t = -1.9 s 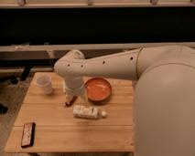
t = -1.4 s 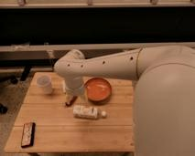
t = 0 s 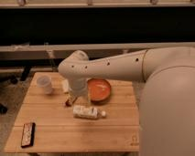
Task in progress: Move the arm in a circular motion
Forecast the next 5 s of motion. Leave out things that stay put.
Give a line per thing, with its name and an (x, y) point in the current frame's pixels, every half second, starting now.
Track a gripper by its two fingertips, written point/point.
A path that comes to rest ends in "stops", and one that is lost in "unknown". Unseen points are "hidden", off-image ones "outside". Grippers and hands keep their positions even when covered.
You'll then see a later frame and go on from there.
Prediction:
robot's right gripper: (70, 103)/(89, 101) (72, 103)/(91, 101) (74, 102)/(93, 101) (79, 101)/(98, 100) (81, 101)/(100, 101) (84, 101)/(103, 101) (86, 100)/(104, 101) (85, 100)/(104, 100) (89, 99)/(108, 100) (90, 97)/(108, 97) (91, 97)/(109, 97)

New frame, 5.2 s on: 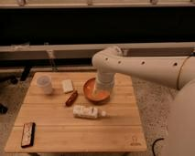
robot's right gripper: (93, 95)/(111, 95) (93, 94)/(111, 94) (94, 93)/(112, 93) (97, 89)/(114, 89) (95, 85)/(112, 84) (90, 82)/(107, 80) (87, 79)/(103, 77) (83, 80)/(99, 77) (76, 82)/(92, 78) (70, 84)/(86, 80) (63, 91)/(81, 85)

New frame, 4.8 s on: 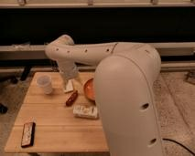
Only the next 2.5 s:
robot's right gripper: (65, 89)/(82, 83) (59, 97)/(77, 90) (64, 101)/(83, 95) (71, 101)/(90, 96) (71, 102)/(90, 97) (81, 100)/(100, 97)

